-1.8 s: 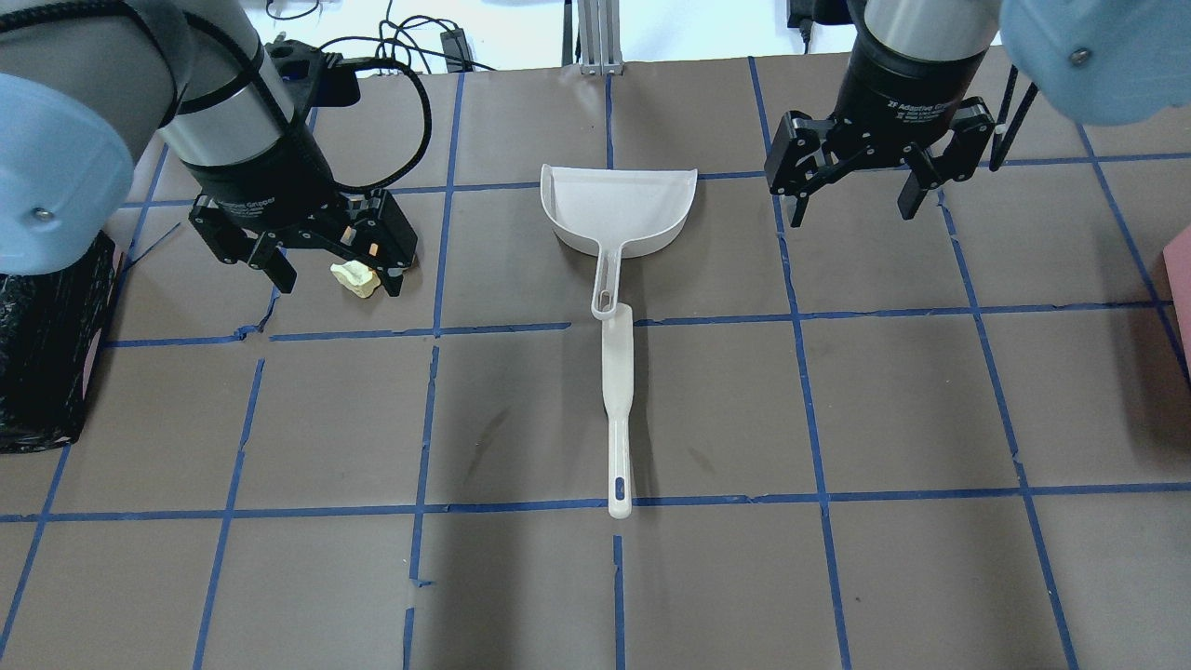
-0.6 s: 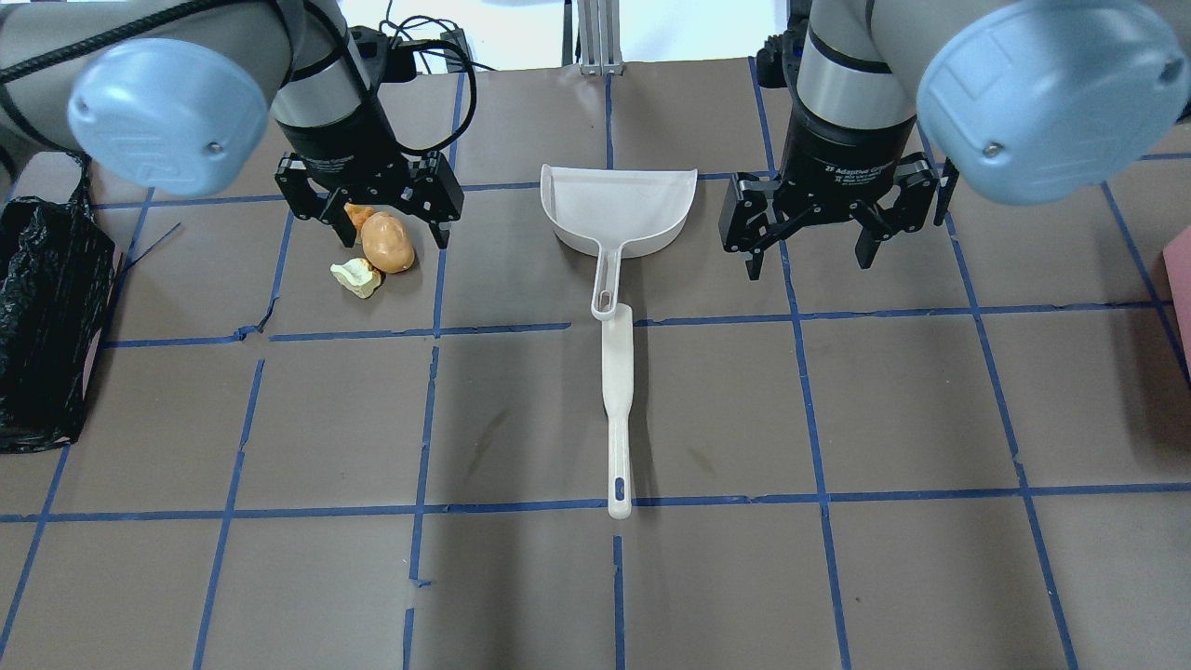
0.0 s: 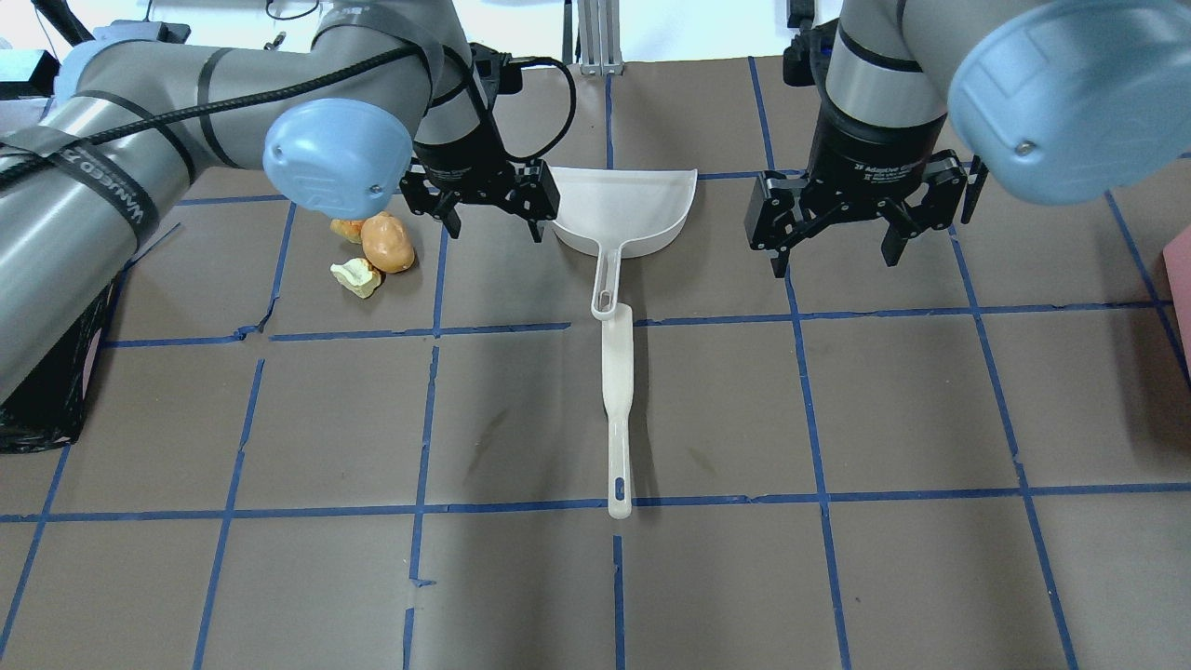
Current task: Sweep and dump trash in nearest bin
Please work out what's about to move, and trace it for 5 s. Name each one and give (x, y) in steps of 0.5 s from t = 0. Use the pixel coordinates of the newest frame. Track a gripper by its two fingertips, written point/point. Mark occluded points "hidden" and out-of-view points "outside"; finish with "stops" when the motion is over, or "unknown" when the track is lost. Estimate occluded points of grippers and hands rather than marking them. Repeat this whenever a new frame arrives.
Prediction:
white dustpan: (616, 218) (616, 218) (616, 218) (616, 218) (616, 218) (617, 213) (617, 208) (614, 192) (561, 150) (443, 125) (322, 124)
robot's left gripper: (465, 229)/(540, 231) (531, 244)/(601, 249) (571, 265)/(638, 273) (576, 283)/(643, 290) (579, 289)/(642, 293) (588, 288)/(638, 291) (596, 290)/(620, 291) (595, 269)/(619, 270) (544, 232)/(569, 232) (403, 203)/(429, 204) (254, 200)/(282, 203)
robot's right gripper: (783, 269)/(885, 258) (808, 269)/(912, 259) (810, 265)/(913, 256) (807, 263)/(911, 254) (806, 264)/(910, 255) (806, 265)/(909, 256) (806, 264)/(910, 255) (806, 263)/(910, 254) (805, 261)/(910, 252) (788, 267)/(891, 261) (691, 305)/(791, 301)

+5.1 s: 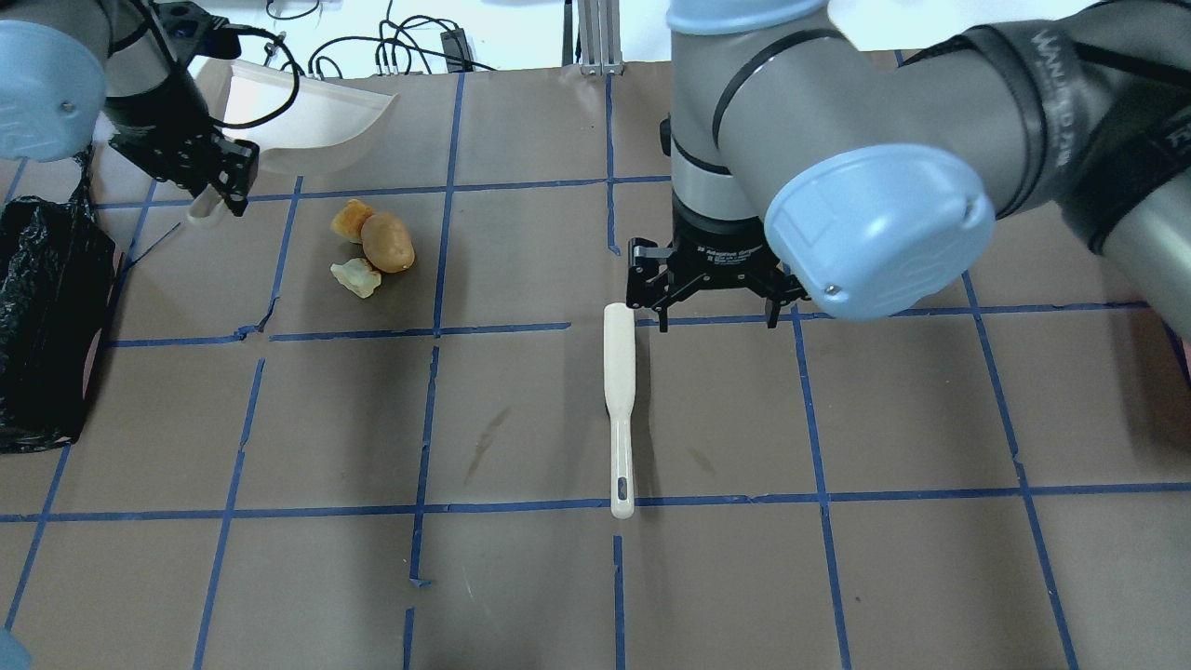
white dustpan: (294, 125) (221, 156) (188, 179) (180, 199) (180, 218) (178, 222) (172, 230) (165, 237) (158, 245) (172, 237) (182, 231)
robot's left gripper: (219, 203)/(247, 207) (113, 226)/(140, 235) (45, 252)/(67, 264) (28, 263)/(41, 278) (35, 256)/(43, 273) (31, 240)/(35, 259) (22, 239)/(24, 258) (17, 239)/(18, 259) (12, 242)/(11, 262) (40, 231)/(40, 251) (46, 229)/(45, 249)
robot's right gripper: (670, 321)/(769, 317) (602, 367)/(696, 366) (568, 397)/(656, 404) (565, 408)/(650, 419) (565, 408)/(650, 420) (566, 424)/(648, 438) (566, 445)/(646, 455) (578, 457)/(657, 461) (586, 451)/(664, 456) (589, 449)/(666, 454) (588, 473)/(665, 479)

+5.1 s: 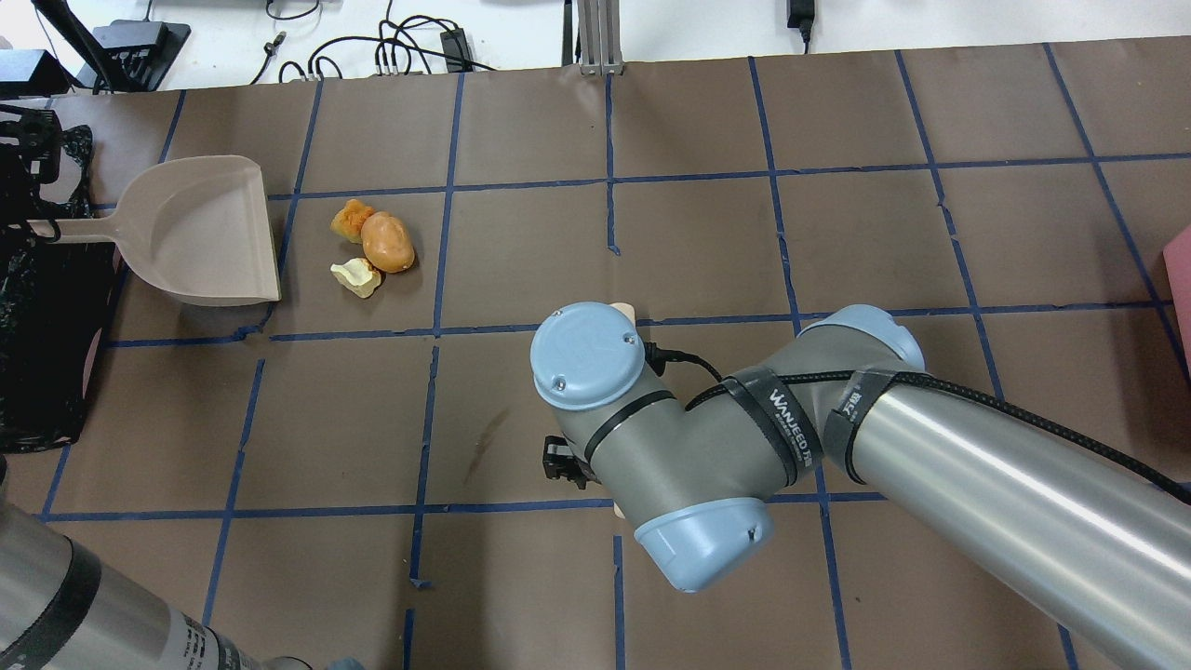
white dustpan: (182, 231) (184, 231) (184, 231) (184, 233) (184, 233) (184, 233) (184, 233) (183, 236) (193, 242) (207, 247) (217, 252)
white hand brush: (622, 404) (622, 404) (622, 404) (624, 404) (632, 402) (625, 386) (618, 370) (596, 333) (560, 295) (529, 265) (486, 256)
robot's left gripper: (46, 229)/(45, 249) (47, 228)/(46, 248) (48, 229)/(47, 249) (49, 230)/(49, 250) (49, 230)/(49, 250) (49, 229)/(48, 249) (49, 229)/(48, 248) (48, 232)/(47, 252) (49, 236)/(45, 256) (73, 232)/(70, 252) (89, 237)/(85, 256)
robot's right gripper: (588, 479)/(666, 484) (593, 486)/(669, 493) (595, 488)/(669, 496) (605, 493)/(654, 499) (616, 492)/(640, 495) (619, 487)/(641, 490) (615, 476)/(637, 479) (580, 419)/(603, 421) (539, 369)/(562, 369) (515, 344)/(538, 345) (476, 336)/(498, 336)

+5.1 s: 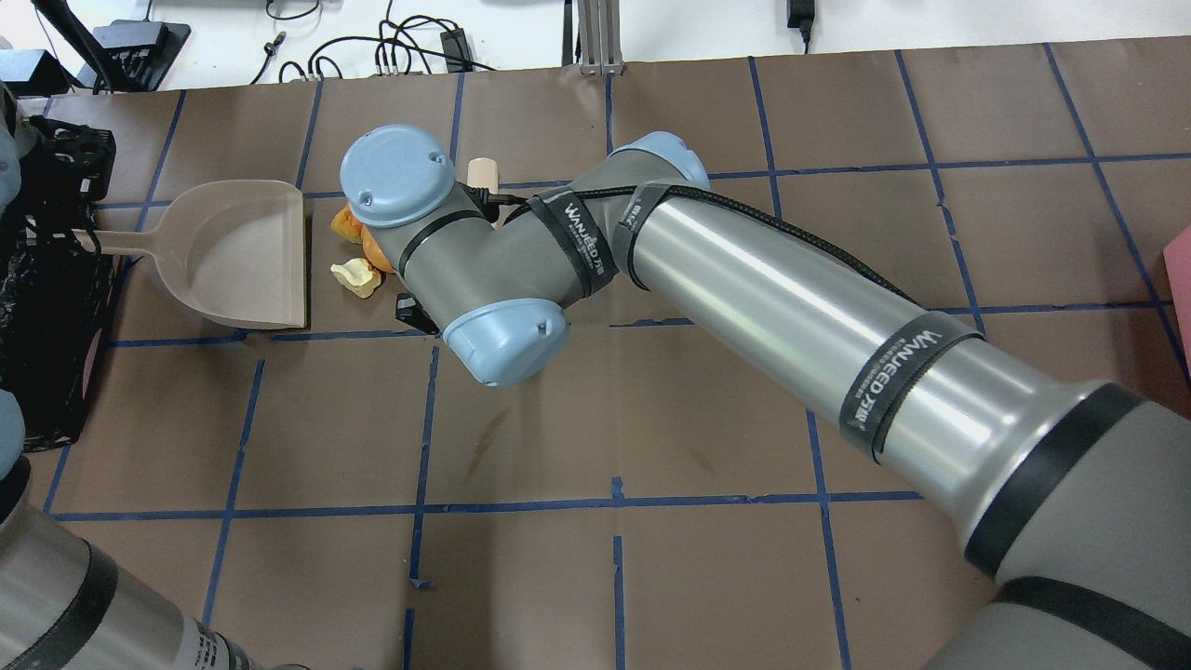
white dustpan: (220, 253) (221, 253) (222, 254) (232, 262) (242, 261) (249, 257) (251, 257) (257, 256) (271, 255) stops
white hand brush: (474, 257) (454, 260) (438, 268) (423, 264) (421, 264) (417, 261) (407, 261) (388, 263) (376, 265) (369, 268) (347, 275)
brown potato: (387, 242) hidden hidden hidden hidden hidden hidden hidden hidden hidden (300, 238)
robot's left gripper: (90, 237)/(86, 256) (91, 238)/(88, 258) (91, 238)/(88, 258) (103, 248)/(99, 267) (116, 245)/(112, 264) (123, 240)/(120, 259) (126, 240)/(122, 259) (131, 240)/(127, 260) (143, 241)/(141, 261) stops
robot's right gripper: (467, 336)/(489, 336) (444, 332)/(464, 332) (429, 335)/(449, 335) (412, 335)/(432, 334) (412, 335)/(431, 334) (407, 330)/(426, 329) (397, 331)/(417, 330) (380, 332)/(399, 331) (369, 336)/(388, 335) (355, 340)/(375, 339) (338, 352)/(358, 350)

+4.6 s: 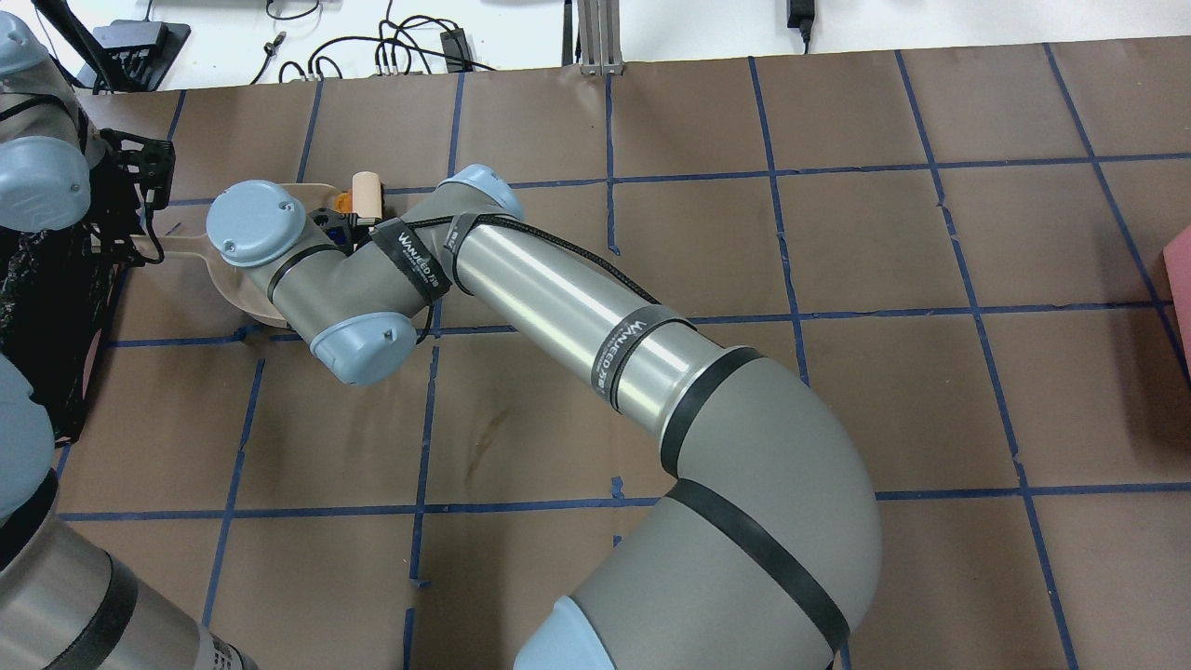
white dustpan: (272, 255) (270, 253) (270, 253) (272, 252) (276, 252) (277, 255) (277, 254) (282, 252) (264, 247) (225, 240) (164, 234)
white hand brush: (368, 268) (343, 276) (330, 279) (323, 279) (322, 279) (324, 273) (314, 257) (326, 235) (393, 235) (492, 255) (547, 270)
brown potato: hidden (300, 238) (288, 238) (280, 238) (279, 238) hidden hidden hidden hidden (212, 231) (168, 230)
orange-crusted bread chunk: (344, 207) hidden (331, 207) (331, 207) (329, 207) (329, 210) (326, 210) hidden hidden (246, 192) (202, 189)
pale yellow food scrap: hidden hidden hidden hidden hidden hidden hidden hidden hidden (270, 277) (230, 276)
robot's left gripper: (143, 239)/(141, 259) (142, 238)/(140, 257) (143, 239)/(141, 259) (160, 239)/(158, 259) (161, 244)/(159, 263) (161, 250)/(159, 269) (163, 250)/(162, 269) (163, 251)/(162, 270) (142, 250)/(141, 269) (100, 248)/(99, 268) outside
robot's right gripper: (353, 341)/(373, 340) (336, 354)/(356, 352) (317, 363)/(338, 361) (311, 364)/(332, 362) (311, 361)/(332, 360) (311, 352)/(332, 351) (296, 340)/(318, 339) (302, 317)/(325, 316) (384, 307)/(406, 308) (484, 330)/(506, 332) (545, 361)/(567, 363)

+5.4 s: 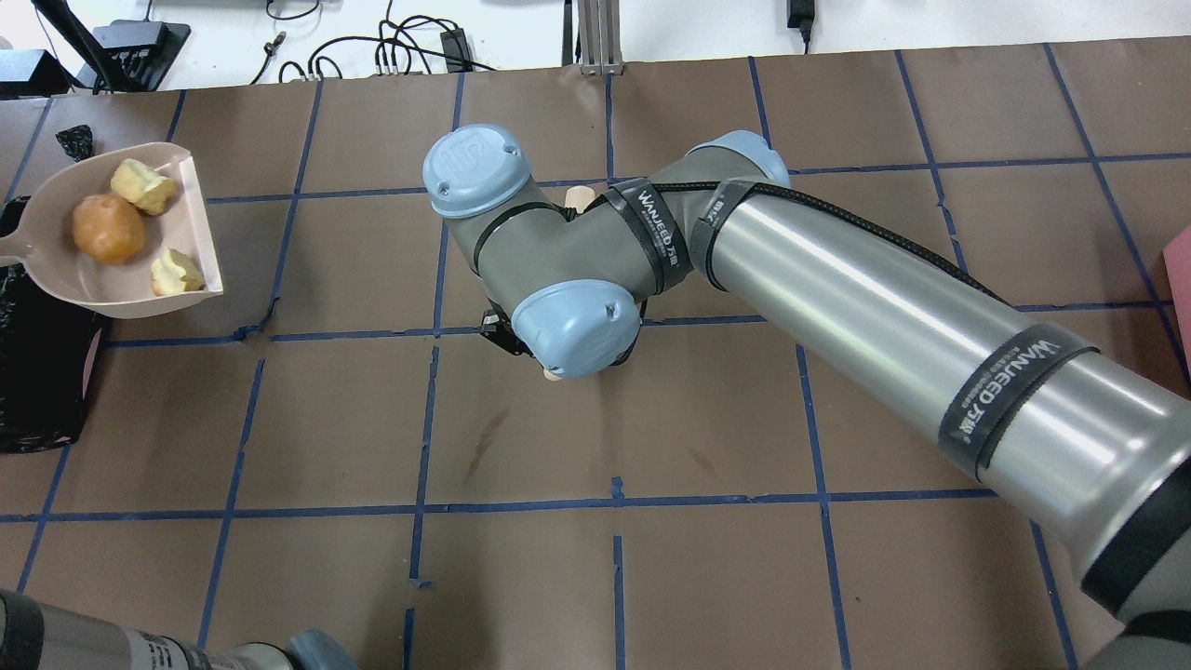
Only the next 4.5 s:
white hand brush: (568, 281) (606, 331) (593, 365) (585, 385) (593, 400) (603, 403) (611, 403) stops
robot's right gripper: (568, 377)/(590, 378) (599, 416)/(621, 417) (571, 451)/(594, 451) (571, 478)/(593, 479) (581, 487)/(604, 487) (592, 490)/(614, 491) (585, 486)/(626, 487) (582, 477)/(631, 478) (554, 430)/(629, 432) (539, 371)/(620, 376)

